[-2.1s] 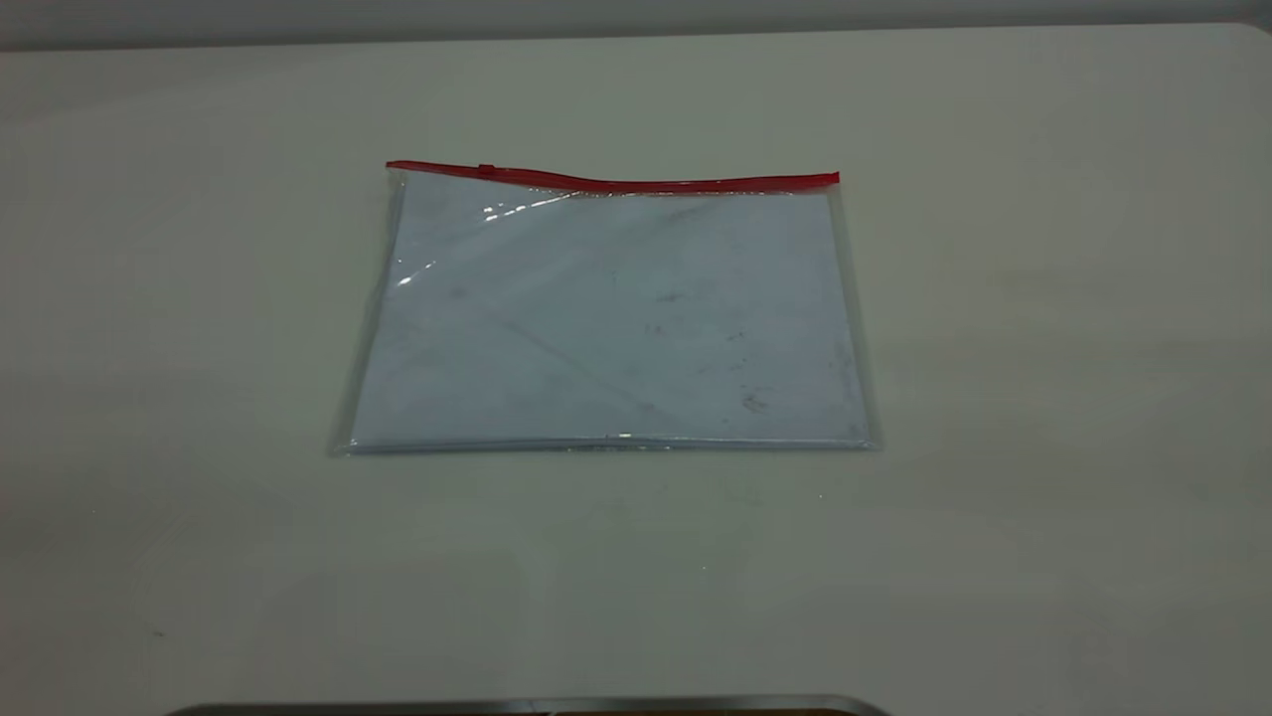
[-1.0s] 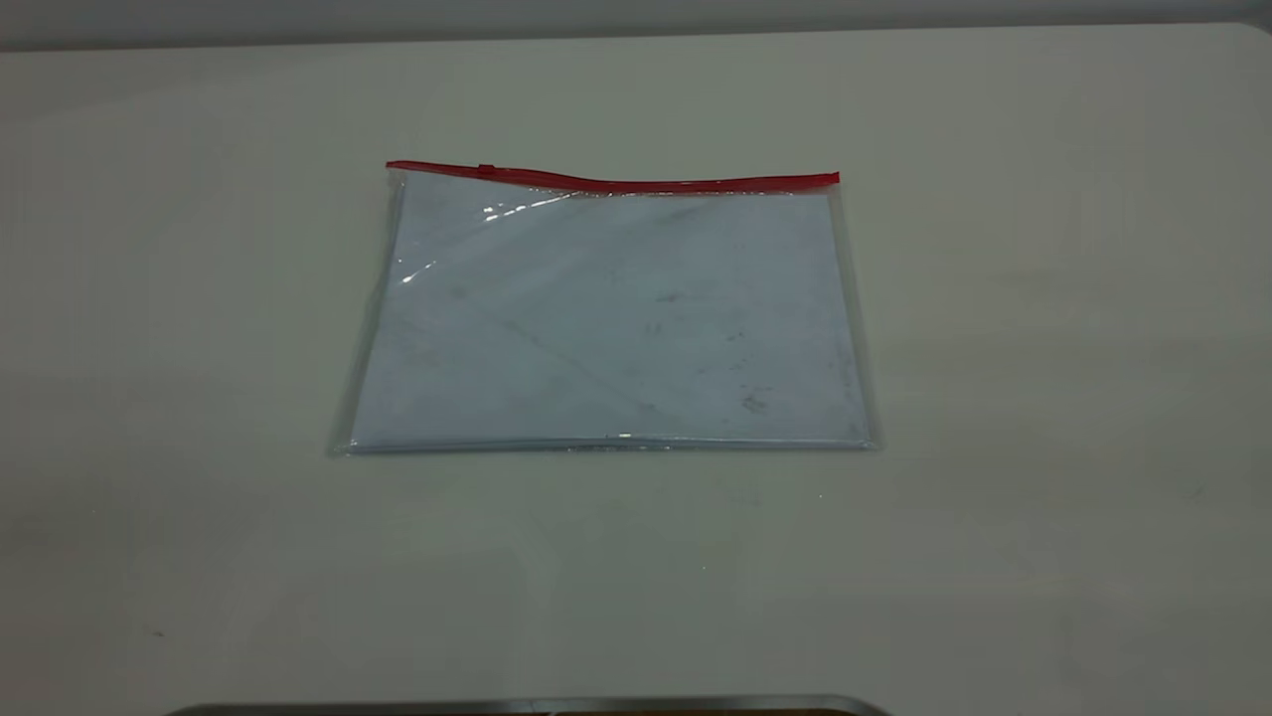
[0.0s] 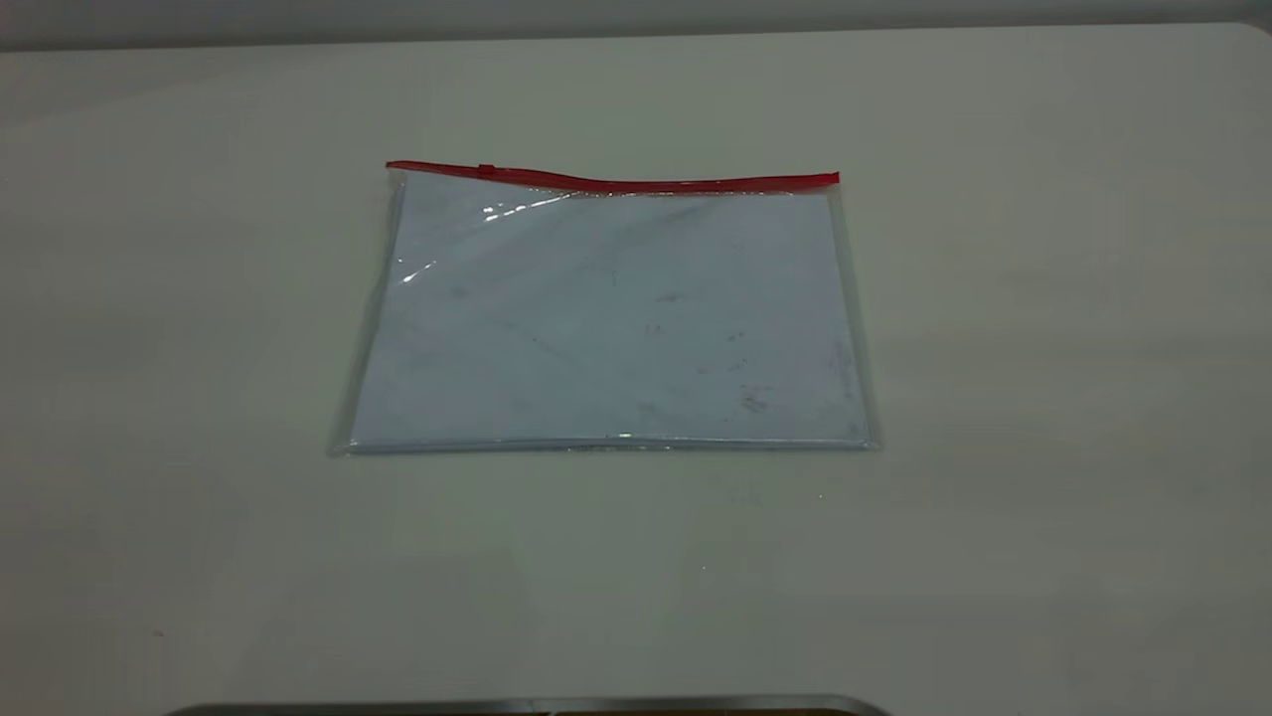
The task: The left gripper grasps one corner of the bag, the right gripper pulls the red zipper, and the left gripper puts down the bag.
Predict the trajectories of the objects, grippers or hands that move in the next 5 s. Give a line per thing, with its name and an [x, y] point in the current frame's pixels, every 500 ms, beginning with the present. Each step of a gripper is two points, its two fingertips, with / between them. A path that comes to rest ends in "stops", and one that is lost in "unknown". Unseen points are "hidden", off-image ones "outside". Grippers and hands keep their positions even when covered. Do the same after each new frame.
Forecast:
clear document bag with red zipper: [612, 312] [612, 312] [612, 312] [612, 312] [612, 312] [612, 312] [615, 312] [619, 307] [639, 311] [668, 320] [693, 331]
robot's left gripper: outside outside outside [156, 25]/[228, 14] [304, 130]/[365, 130] [369, 205]/[424, 205] [411, 205]/[463, 202] [452, 224]/[475, 225] [486, 129]/[486, 132] [587, 102]/[585, 107] [655, 128]/[651, 133]
robot's right gripper: outside outside outside outside outside outside outside outside outside [910, 8]/outside [763, 134]/[807, 92]

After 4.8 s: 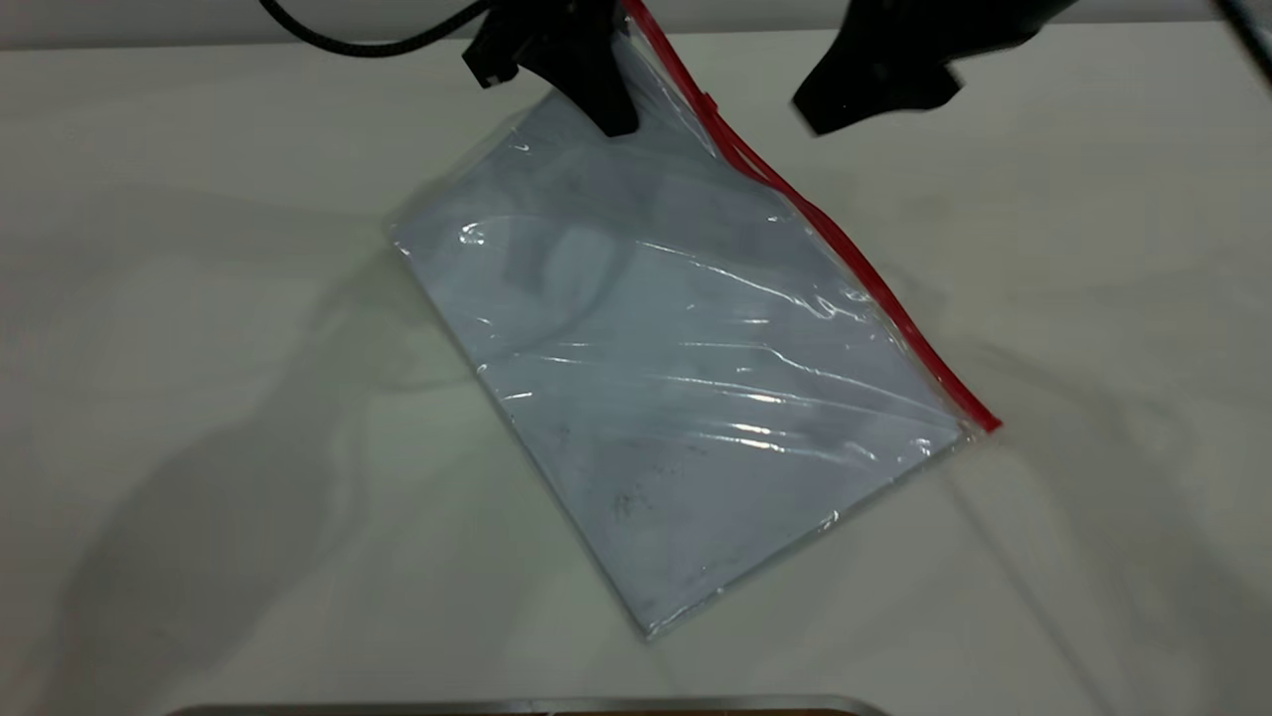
clear document bag with red zipper: [686, 326] [704, 339] [721, 352] [724, 353] [727, 354] [728, 352] [729, 351] [738, 346] [757, 337] [776, 328] [785, 324]
robot's left gripper: [639, 123]/[636, 128] [662, 128]/[658, 133] [693, 130]/[689, 135] [701, 127]/[697, 132] [702, 126]/[698, 131] [702, 126]/[698, 131] [708, 122]/[705, 127] [712, 104]/[709, 109] [698, 96]/[694, 101] [686, 99]/[683, 104] [682, 101]/[678, 106]
robot's right gripper: [812, 108]/[860, 63] [737, 134]/[781, 92] [715, 98]/[765, 64] [724, 106]/[757, 83] [743, 120]/[760, 109] [757, 132]/[759, 130] [792, 175]/[795, 173] [870, 188]/[872, 186] [935, 210]/[938, 209] [1045, 309]/[1048, 308] [1136, 387]/[1141, 387]

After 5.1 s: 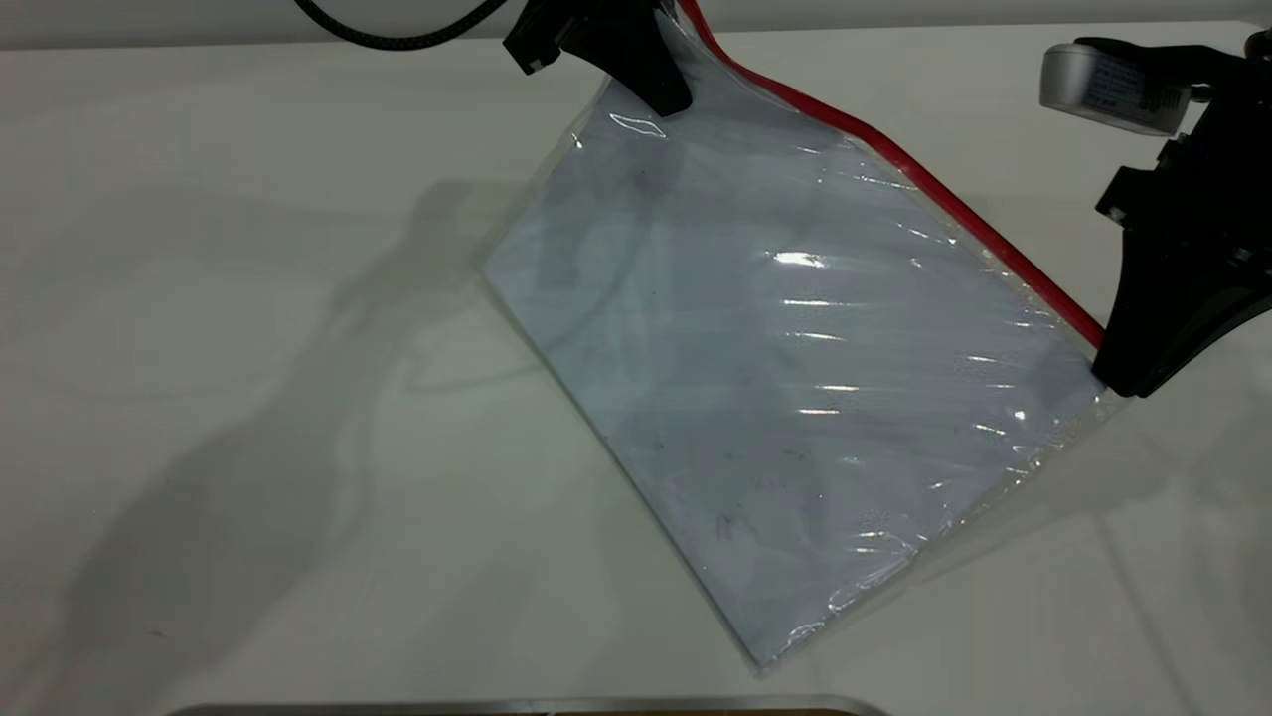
clear document bag with red zipper: [785, 324] [709, 353] stops
robot's left gripper: [682, 101]/[679, 106] [662, 84]/[649, 111] [596, 20]/[616, 67] outside outside outside outside outside outside outside outside
robot's right gripper: [1136, 387]/[1142, 387] [1126, 390]/[1184, 391] [1075, 248]/[1139, 242] outside outside outside outside outside outside outside outside

